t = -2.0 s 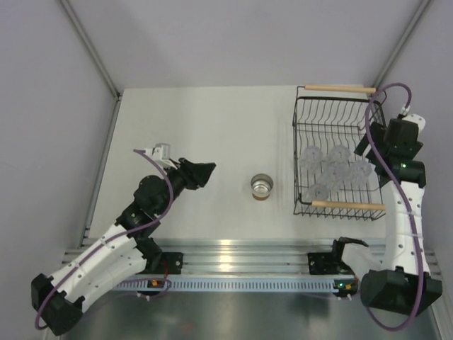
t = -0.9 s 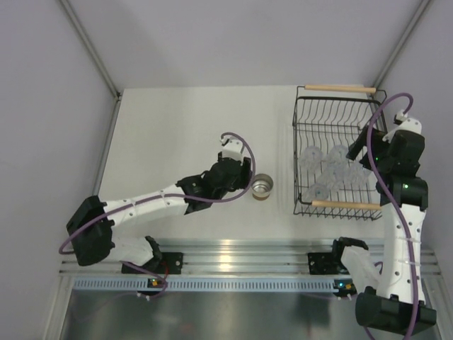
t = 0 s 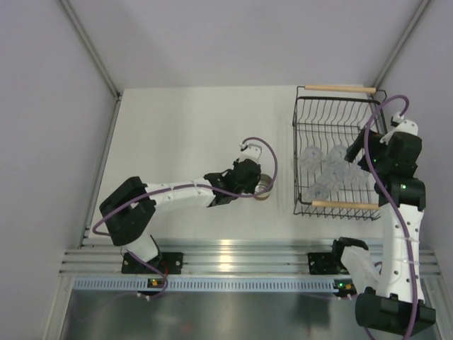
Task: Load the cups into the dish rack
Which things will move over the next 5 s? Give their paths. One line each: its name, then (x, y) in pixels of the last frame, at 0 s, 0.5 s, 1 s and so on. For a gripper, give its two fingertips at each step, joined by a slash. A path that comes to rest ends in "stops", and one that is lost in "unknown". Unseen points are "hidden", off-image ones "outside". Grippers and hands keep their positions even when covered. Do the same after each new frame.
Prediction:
cream metal cup with brown band: (262, 187) (260, 188) (257, 185) (251, 167) (259, 162) (274, 152) (282, 144) (287, 144) (290, 145) (293, 143) (300, 137)
robot's left gripper: (247, 179)/(254, 181) (252, 180)/(253, 180) (248, 180)/(248, 180) (238, 161)/(239, 161) (244, 155)/(244, 155) (257, 144)/(257, 144) (278, 139)/(278, 139) (277, 137)/(277, 137) (278, 139)/(278, 138) (283, 137)/(283, 137) (283, 142)/(282, 140)
robot's right gripper: (349, 149)/(375, 158) (349, 149)/(375, 159) (348, 149)/(374, 159) (340, 148)/(364, 157) (325, 144)/(344, 151) (316, 138)/(324, 138) (309, 140)/(313, 135) (303, 140)/(307, 133) (300, 140)/(305, 133) (297, 139)/(300, 134) (295, 141)/(300, 136)

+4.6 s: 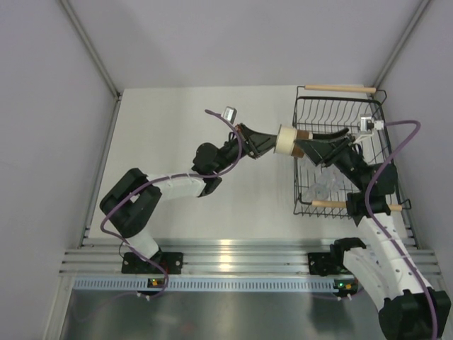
cream metal cup with brown band: (294, 142) (303, 135) (334, 142) (356, 172) (355, 185) (348, 190) (344, 194) (343, 196) stops
robot's left gripper: (283, 137)/(283, 137) (279, 147)/(279, 143) (251, 155)/(252, 151) (251, 160)/(253, 157) (252, 163)/(254, 161) (252, 164)/(254, 162) (252, 164)/(254, 162) (252, 164)/(253, 161) (251, 164)/(253, 161) (251, 163)/(252, 160) (245, 151)/(252, 152)
robot's right gripper: (297, 139)/(300, 134) (296, 138)/(303, 135) (330, 125)/(348, 127) (358, 161)/(379, 167) (353, 172)/(374, 179) (343, 180)/(363, 185) (337, 189)/(356, 194) (335, 190)/(354, 194) (332, 189)/(355, 193) (335, 187)/(360, 191) (341, 162)/(369, 169)

